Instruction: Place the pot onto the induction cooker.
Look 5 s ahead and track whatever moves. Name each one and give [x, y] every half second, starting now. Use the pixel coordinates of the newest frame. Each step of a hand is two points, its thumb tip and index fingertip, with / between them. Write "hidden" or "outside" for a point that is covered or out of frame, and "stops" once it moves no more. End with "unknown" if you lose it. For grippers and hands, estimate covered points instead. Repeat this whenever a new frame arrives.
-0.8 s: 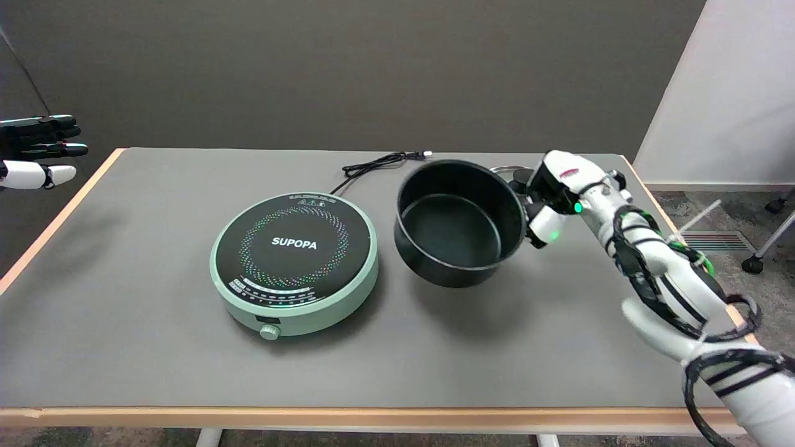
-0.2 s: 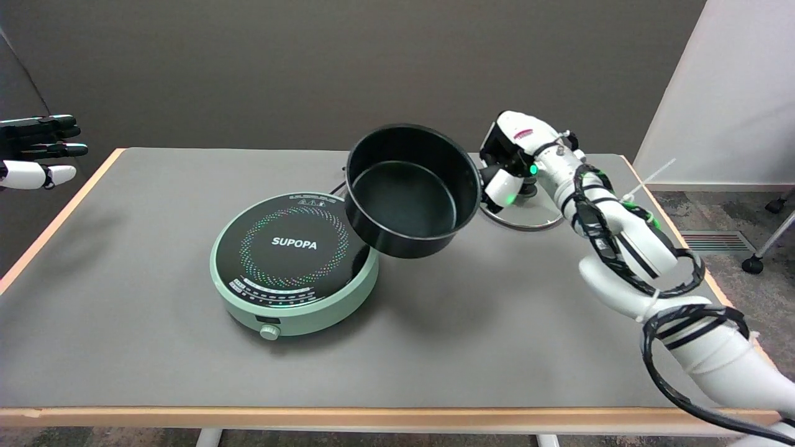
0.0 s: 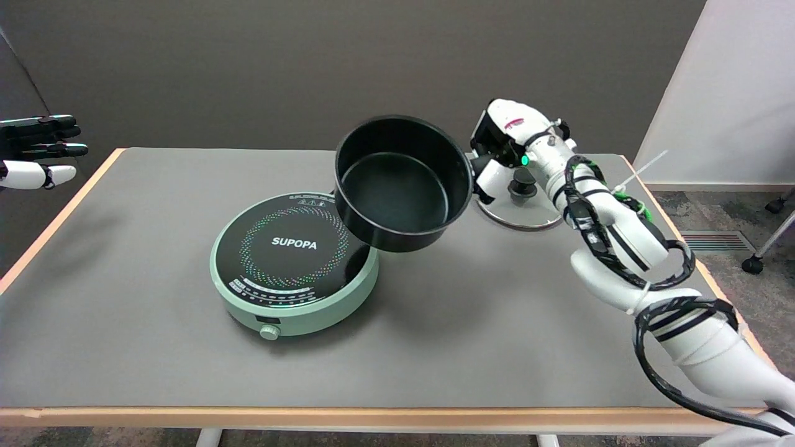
black pot with handle: [410, 183] [384, 173] [344, 195] [293, 227] [282, 229] [270, 230] [265, 228] [282, 218] [291, 216] stops
right robot hand: [476, 190]/[478, 159] [456, 179]/[457, 148] [416, 202]/[415, 170] [370, 214]/[375, 183] [358, 218]/[364, 185] [346, 223]/[352, 187] [340, 225]/[346, 188] [354, 221]/[360, 185] [362, 225]/[370, 187] [365, 230]/[368, 184] [370, 233]/[367, 124]

